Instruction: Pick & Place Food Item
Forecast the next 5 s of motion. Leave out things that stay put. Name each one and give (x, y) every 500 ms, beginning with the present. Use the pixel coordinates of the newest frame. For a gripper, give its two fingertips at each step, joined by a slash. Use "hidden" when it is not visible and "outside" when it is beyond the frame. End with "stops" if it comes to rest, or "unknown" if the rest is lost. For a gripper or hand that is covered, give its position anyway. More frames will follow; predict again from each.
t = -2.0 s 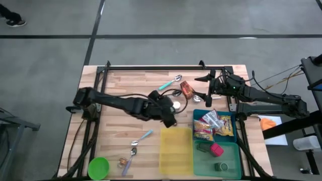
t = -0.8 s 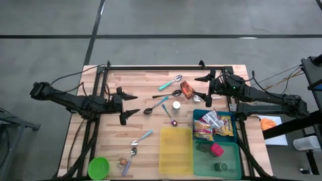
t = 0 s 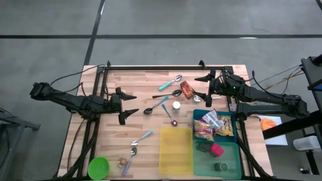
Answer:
white-capped spice jar: (176, 107) (176, 107) (176, 107) (176, 107) (176, 107) (176, 107) (176, 104) (180, 117) stops
robot's right gripper: (192, 92)/(194, 80) (192, 92)/(194, 80) (192, 92)/(194, 80) (191, 91)/(193, 79) (182, 104)/(181, 93) (177, 112)/(175, 101) (175, 112)/(174, 101) (176, 112)/(174, 102) (174, 108)/(179, 99) (175, 108)/(184, 103) (174, 113)/(184, 109)

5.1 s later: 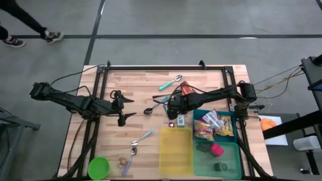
robot's right gripper: (175, 113)/(184, 109) (174, 112)/(184, 108) (176, 112)/(183, 109) (179, 111)/(182, 110) (181, 109)/(181, 109) (178, 108)/(178, 108) (179, 114)/(179, 113) (176, 108)/(179, 106) (177, 111)/(186, 107) (181, 111)/(192, 112) (177, 111)/(187, 113)

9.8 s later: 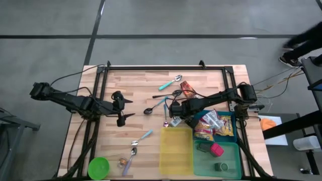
white-capped spice jar: (177, 121) (177, 121) (177, 121) (175, 118) (173, 115) (171, 110) (168, 104) (169, 105) (169, 105) (172, 107) (173, 108)
robot's right gripper: (176, 114)/(184, 121) (177, 114)/(185, 121) (178, 116)/(183, 120) (177, 116)/(183, 120) (174, 111)/(180, 114) (164, 103)/(170, 99) (165, 103)/(170, 100) (166, 103)/(170, 100) (166, 104)/(171, 101) (170, 106)/(175, 104) (171, 108)/(176, 105)

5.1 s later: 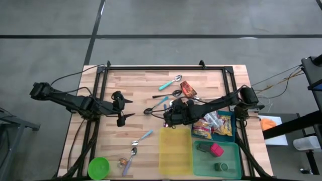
white-capped spice jar: (173, 108) (173, 108) (173, 108) (173, 108) (172, 108) (172, 109) (172, 109) (172, 109) (172, 109) (179, 115) (187, 122)
robot's right gripper: (171, 108)/(176, 105) (171, 109)/(176, 106) (170, 109)/(178, 105) (166, 109)/(176, 104) (167, 108)/(177, 103) (168, 107)/(178, 102) (170, 106)/(176, 103) (170, 106)/(176, 104) (170, 107)/(175, 104) (168, 105)/(173, 102) (178, 117)/(181, 112)

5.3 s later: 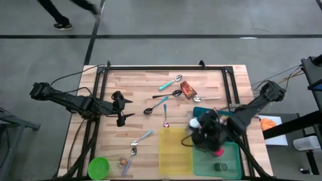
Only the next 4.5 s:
white-capped spice jar: (193, 126) (210, 142) (226, 157) (227, 159) (227, 159) (225, 155) (224, 157) (222, 158) stops
robot's right gripper: (190, 127)/(193, 121) (208, 144)/(211, 139) (224, 157)/(229, 153) (227, 160)/(231, 156) (225, 160)/(229, 155) (223, 155)/(228, 150) (221, 157)/(226, 153) (219, 159)/(224, 154) stops

